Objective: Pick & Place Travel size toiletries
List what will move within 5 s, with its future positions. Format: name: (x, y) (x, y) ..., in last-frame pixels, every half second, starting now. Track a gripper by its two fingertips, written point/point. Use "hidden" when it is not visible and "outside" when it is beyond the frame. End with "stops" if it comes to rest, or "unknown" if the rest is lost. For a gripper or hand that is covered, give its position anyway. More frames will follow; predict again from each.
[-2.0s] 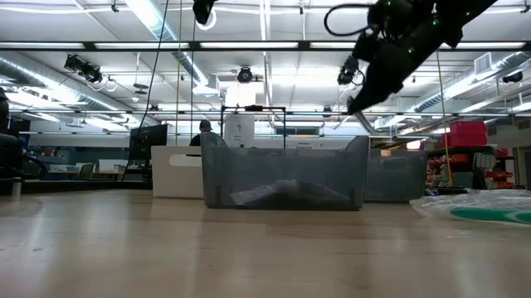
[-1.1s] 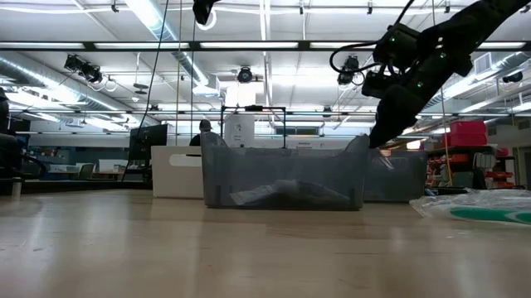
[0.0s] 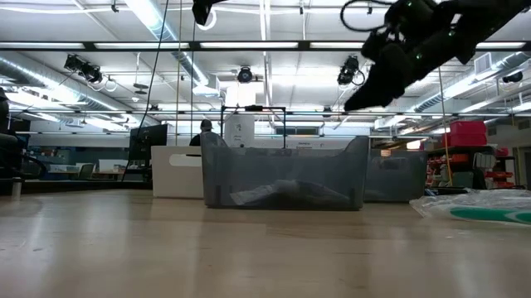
robot's right gripper: (345, 106)/(345, 109) (346, 41)/(345, 42) (356, 23)/(355, 23) (358, 10)/(358, 10) (364, 7)/(363, 8) (378, 3)/(378, 3) (399, 29)/(399, 29) (418, 47)/(418, 47) (426, 72)/(426, 72) (427, 73)/(427, 73) (425, 58)/(425, 58)

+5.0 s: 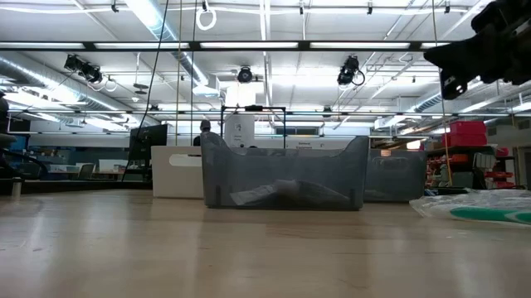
robot's left gripper: outside outside (153, 30)/(153, 30) (141, 57)/(141, 57) (143, 78)/(143, 77) stops
robot's right gripper: (425, 58)/(425, 58) (424, 60)/(424, 60) (418, 63)/(418, 63) (418, 72)/(418, 72) (418, 71)/(418, 71) (418, 53)/(418, 53) (401, 30)/(401, 30) (380, 46)/(380, 46) (384, 38)/(384, 38) (400, 67)/(400, 67) (453, 101)/(451, 102)

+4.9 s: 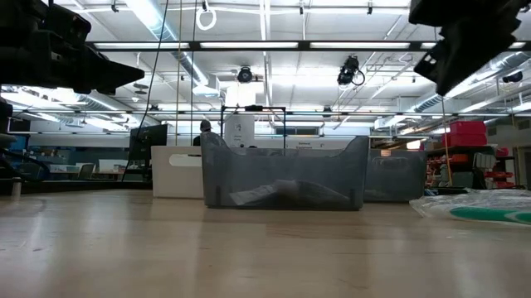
white toiletry in clear wrapper: (501, 195) (501, 195) (501, 195) (501, 195) (501, 195) (501, 195) (501, 195) (502, 196) (503, 196) (491, 178) (460, 138)
robot's right gripper: (443, 95)/(442, 96) (480, 116)/(470, 124) (509, 145)/(483, 152) outside/(497, 190) outside/(491, 198) (528, 216)/(492, 207) (523, 216)/(494, 209) (520, 215)/(504, 211) (514, 213)/(505, 211) (495, 185)/(488, 184) (460, 142)/(454, 142)

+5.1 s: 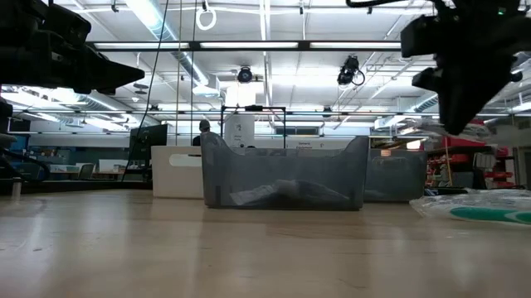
white toiletry in clear wrapper: (453, 129) (410, 126) (376, 125) (362, 138) (359, 150) (357, 150) hidden hidden hidden hidden hidden
robot's right gripper: (450, 135)/(445, 135) (397, 118)/(396, 118) (372, 122)/(371, 121) (359, 141)/(358, 139) (359, 153)/(358, 151) (355, 151)/(355, 148) (358, 159)/(358, 154) (369, 142)/(367, 137) (408, 114)/(398, 117) (473, 124)/(441, 128) (480, 173)/(441, 173)

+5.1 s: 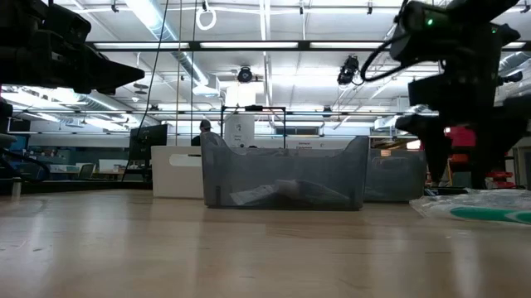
robot's right gripper: (476, 184)/(437, 181) (475, 205)/(438, 199) (473, 212)/(443, 207) (470, 207)/(441, 201) (471, 208)/(432, 199) (479, 186)/(440, 180) (483, 203)/(439, 194) (473, 208)/(434, 201) (474, 210)/(444, 206) (472, 211)/(452, 208) (473, 206)/(452, 204)

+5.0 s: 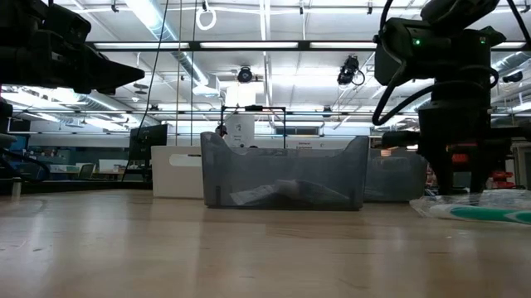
clear plastic toiletry packet: (469, 199) (469, 199) (469, 199) (469, 199) (469, 199) (469, 199) (469, 199) (469, 199) (472, 199) (472, 196) (471, 188)
robot's right gripper: (473, 206)/(452, 204) (474, 196)/(454, 195) (474, 184)/(455, 183) (496, 193)/(453, 190) (525, 180)/(478, 178) (500, 193)/(461, 189) (497, 202)/(461, 197) (497, 211)/(464, 206) (491, 210)/(472, 207) (491, 210)/(477, 208) (485, 193)/(474, 192)

